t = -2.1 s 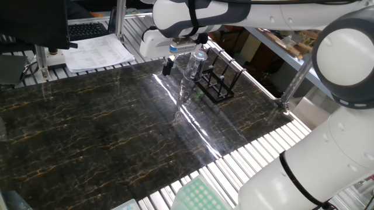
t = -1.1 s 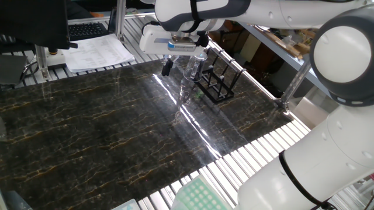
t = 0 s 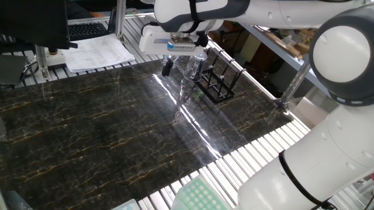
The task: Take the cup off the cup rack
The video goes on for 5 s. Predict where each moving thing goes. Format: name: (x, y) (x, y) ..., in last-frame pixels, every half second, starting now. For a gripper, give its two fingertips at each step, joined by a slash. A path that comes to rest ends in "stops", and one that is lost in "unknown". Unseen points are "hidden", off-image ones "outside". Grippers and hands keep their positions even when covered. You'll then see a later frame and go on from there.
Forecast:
gripper: (165, 75)/(165, 75) (166, 76)/(166, 76) (172, 76)/(172, 76) (179, 76)/(179, 76) (181, 75)/(181, 75) (181, 75)/(181, 75) (180, 76)/(180, 76) (180, 76)/(180, 76) (181, 76)/(181, 76) (180, 74)/(180, 74) (183, 67)/(183, 67)

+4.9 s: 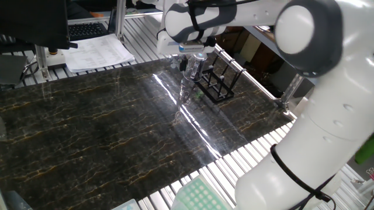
gripper: (182, 70)/(182, 70) (183, 64)/(183, 64) (187, 64)/(187, 64) (187, 64)/(187, 64) (187, 64)/(187, 64) (187, 64)/(187, 64) (190, 60)/(190, 60) (194, 58)/(194, 58) (197, 55)/(197, 55) (199, 52)/(199, 52) (199, 52)/(199, 52)

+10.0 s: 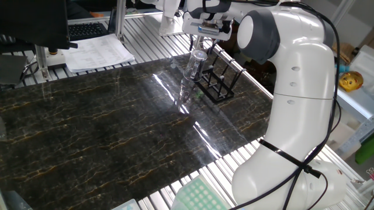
gripper: (200, 52)/(200, 52) (209, 55)/(191, 51) (209, 56)/(191, 53) (210, 57)/(193, 54) (208, 57)/(191, 53) (208, 56)/(190, 53) (207, 57)/(189, 54) (208, 58)/(190, 54) (207, 59)/(189, 55) stops

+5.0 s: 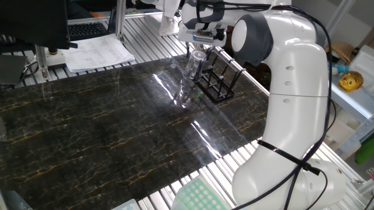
clear glass cup: (194, 66) (195, 66) (195, 66) (195, 66) (195, 66) (196, 62) (198, 58) (199, 51) (199, 49) (200, 47) (199, 44)
gripper: (206, 60)/(188, 58) (207, 59)/(189, 59) (207, 59)/(189, 59) (207, 59)/(189, 59) (205, 59)/(191, 58) (208, 55)/(193, 54) (208, 50)/(193, 50) (209, 44)/(193, 43) (210, 39)/(194, 39) (210, 38)/(194, 38) (209, 36)/(193, 36)

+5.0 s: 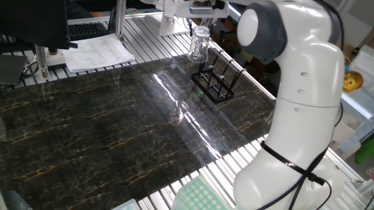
clear glass cup: (199, 44) (197, 46) (189, 47) (182, 52) (174, 60) (171, 68) (172, 75) (170, 79) (170, 80) stops
gripper: (209, 36)/(193, 36) (209, 36)/(192, 36) (203, 38)/(187, 37) (195, 42)/(178, 41) (187, 51)/(171, 49) (183, 60)/(166, 58) (184, 67)/(167, 66) (181, 71)/(165, 70) (181, 71)/(164, 71) stops

